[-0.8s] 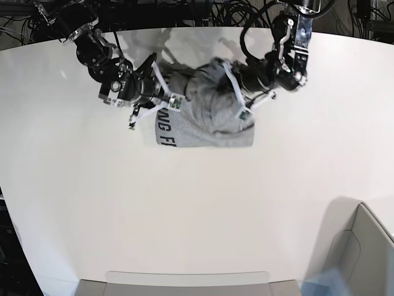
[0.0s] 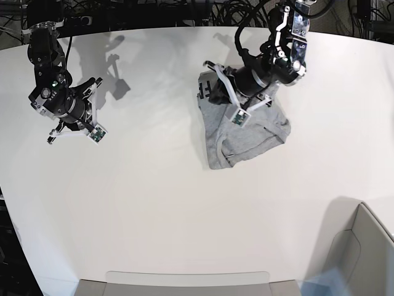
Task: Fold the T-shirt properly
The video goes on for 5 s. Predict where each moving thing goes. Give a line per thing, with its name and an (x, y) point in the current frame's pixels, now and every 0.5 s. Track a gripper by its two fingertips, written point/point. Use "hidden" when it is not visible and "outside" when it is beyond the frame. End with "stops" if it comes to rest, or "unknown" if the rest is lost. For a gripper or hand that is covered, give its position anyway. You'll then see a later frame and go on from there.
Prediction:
grey T-shirt with black lettering: (241, 117) (260, 130) (278, 143) (302, 141) (321, 140) stops
robot's left gripper: (211, 92)/(211, 92) (260, 110)/(260, 110) (258, 145)/(258, 145) (306, 142)/(306, 142) (330, 171)/(330, 171) (316, 73)/(316, 73) (301, 2)/(301, 2) outside outside outside outside
robot's right gripper: (87, 123)/(87, 123) (94, 116)/(94, 116) (97, 105)/(96, 105) (101, 108)/(101, 108) (126, 149)/(126, 149) (121, 96)/(120, 96) (92, 57)/(92, 57) outside outside outside outside

